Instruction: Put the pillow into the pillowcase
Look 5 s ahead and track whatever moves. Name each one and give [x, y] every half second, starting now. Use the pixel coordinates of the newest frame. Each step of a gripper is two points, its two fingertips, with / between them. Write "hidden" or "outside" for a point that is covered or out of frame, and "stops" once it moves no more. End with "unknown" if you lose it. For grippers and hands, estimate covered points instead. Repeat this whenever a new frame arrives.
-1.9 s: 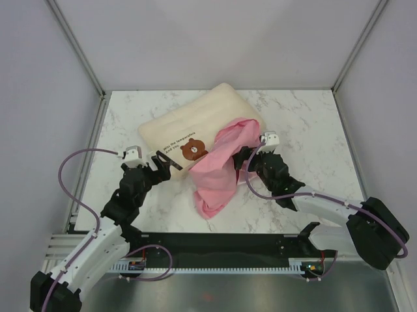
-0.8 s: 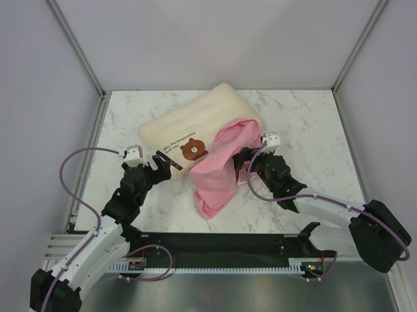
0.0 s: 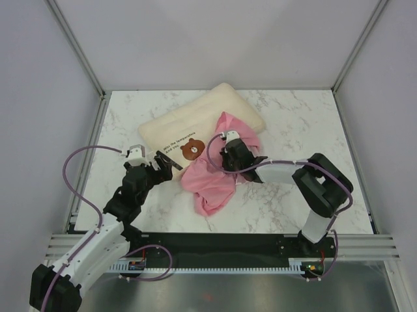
cream pillow with bear print: [201, 129] [201, 129] [201, 129] [203, 129] [204, 129] [163, 121] [137, 121] stops
pink pillowcase: [219, 164] [237, 164] [246, 164] [245, 163] [243, 162] [242, 162] [242, 162] [244, 166] [241, 168] stops
robot's left gripper: [150, 167]/[170, 163] [159, 167]/[178, 165] [174, 165]/[191, 166] [179, 151]/[202, 155] [206, 135]/[225, 145] [151, 136]/[164, 131] [202, 129]/[225, 132] [215, 164]/[230, 169] [203, 168]/[221, 174] [177, 168]/[199, 171] [172, 169]/[194, 172]
robot's right gripper: [225, 164]/[225, 164] [244, 151]/[261, 151] [243, 151]/[260, 151] [248, 149]/[266, 150] [252, 149]/[271, 151] [253, 149]/[272, 151] [259, 148]/[278, 152] [265, 124]/[282, 130] [260, 145]/[274, 149] [258, 151]/[271, 152] [257, 154]/[267, 155]

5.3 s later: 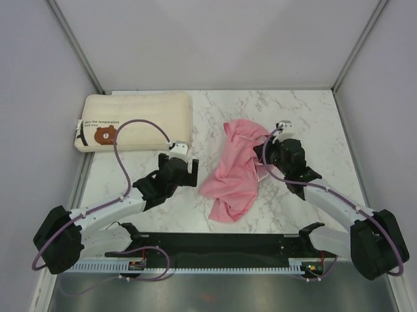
pink pillowcase: [238, 169] [243, 166] [244, 164] [243, 160] [232, 153] [235, 159] [247, 174] [234, 158] [232, 137] [234, 119] [232, 100]
robot's left gripper: [173, 168]/[195, 172] [202, 175]/[218, 188] [235, 200]/[245, 221] [240, 204]/[242, 209] [222, 174]/[222, 174] [140, 141]/[140, 141] [168, 134]/[168, 134] [178, 107]/[178, 107] [189, 73]/[189, 73] [181, 64]/[181, 64] [129, 53]/[129, 53]
robot's right gripper: [255, 148]/[255, 148] [267, 121]/[267, 121] [270, 128]/[270, 128] [274, 127]/[274, 127] [288, 117]/[288, 117] [319, 104]/[319, 104] [351, 107]/[351, 107] [286, 85]/[286, 85] [296, 57]/[296, 57] [314, 50]/[314, 50] [332, 49]/[332, 49]

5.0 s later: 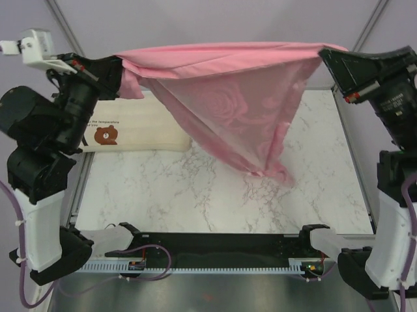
pink pillowcase: [232, 99] [226, 110] [275, 112] [293, 138] [273, 166] [261, 176] [254, 180] [254, 180] [253, 175] [254, 173] [255, 172]
robot's left gripper: [121, 53]/[121, 53] [148, 40]/[148, 40] [265, 42]/[265, 42] [217, 60]/[219, 60] [174, 100]/[188, 93] [171, 133]/[189, 130] [179, 162]/[198, 162] [185, 172]/[202, 174] [178, 162]/[193, 161] [163, 142]/[184, 140] [158, 134]/[178, 131]
robot's right gripper: [326, 46]/[326, 46] [298, 54]/[298, 54] [368, 23]/[368, 23] [296, 84]/[296, 84] [200, 194]/[202, 186] [207, 192]/[218, 175] [218, 183]/[234, 175] [244, 168]/[262, 167] [271, 160]/[282, 166] [264, 147]/[283, 154] [237, 141]/[254, 142]

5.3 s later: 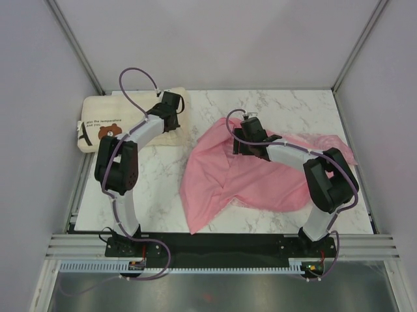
cream pillow with bear print: [136, 120] [147, 130] [158, 152] [157, 152] [160, 150] [167, 148] [174, 147] [175, 146] [172, 146] stops
robot's left gripper: [170, 127]/[170, 127] [162, 131]/[162, 131] [200, 151]/[201, 151] [196, 150]/[218, 153] [192, 152]/[192, 152] [195, 138]/[195, 138] [216, 140]/[216, 140] [220, 146]/[220, 146] [210, 143]/[210, 143] stops
robot's right gripper: [235, 150]/[248, 150] [242, 152]/[242, 152] [242, 146]/[242, 146] [243, 146]/[243, 146] [243, 145]/[243, 145] [243, 145]/[243, 145] [243, 143]/[243, 143] [242, 140]/[242, 140] [230, 146]/[245, 146] [222, 153]/[238, 152] [233, 153]/[233, 153]

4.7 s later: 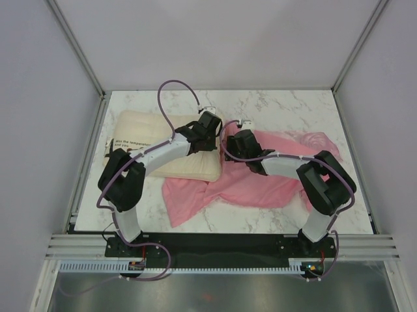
cream pillow with bear print: [167, 146] [170, 144] [172, 142] [170, 144] [172, 148] [175, 151] [177, 152] [178, 152] [182, 153] [188, 154] [188, 158]
pink pillowcase: [253, 172] [253, 172] [253, 172] [255, 173] [255, 177] [258, 181] [261, 182] [263, 180] [266, 178] [270, 175] [269, 170]
robot's left gripper: [210, 146]/[210, 146] [210, 146]/[210, 146] [213, 136]/[213, 136] [212, 138]/[212, 138] [216, 168]/[216, 168] [212, 169]/[225, 173] [191, 154]/[208, 157] [201, 149]/[217, 152] [209, 149]/[223, 153] [225, 157]/[227, 158] [230, 157]/[231, 157]
robot's right gripper: [226, 153]/[238, 153] [234, 153]/[234, 153] [225, 148]/[225, 148] [235, 142]/[235, 142] [239, 142]/[239, 142] [240, 139]/[253, 142] [247, 141]/[263, 143] [245, 134]/[263, 133] [247, 143]/[253, 143] [251, 135]/[251, 135] [235, 129]/[235, 129]

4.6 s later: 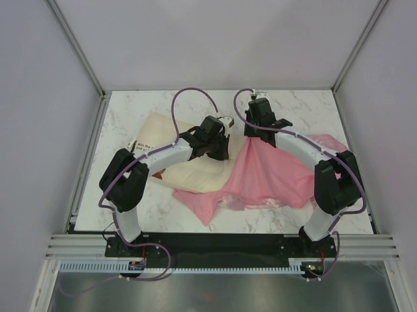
cream pillow with bear print: [189, 155] [188, 158] [186, 159] [194, 158] [205, 157] [197, 160] [195, 161] [195, 161] [200, 157] [209, 156] [212, 160]
pink pillowcase: [271, 174] [269, 169] [268, 169] [269, 160] [271, 148] [261, 130] [259, 129] [259, 129] [267, 131] [281, 136] [285, 141]
robot's left gripper: [227, 158]/[228, 158] [229, 155]/[230, 156] [165, 139]/[186, 135] [126, 151]/[143, 141] [157, 153]/[168, 147] [166, 162]/[178, 156] [151, 168]/[168, 159] [145, 181]/[160, 168] [160, 177]/[165, 172] [178, 169]/[180, 167] [170, 170]/[184, 162]
robot's right gripper: [248, 130]/[248, 130] [236, 134]/[236, 134] [238, 138]/[238, 138] [231, 136]/[231, 136] [225, 124]/[225, 124] [226, 119]/[243, 120] [249, 146]/[268, 147] [242, 167]/[256, 169] [234, 176]/[234, 176] [212, 197]/[212, 197] [218, 177]/[234, 172]

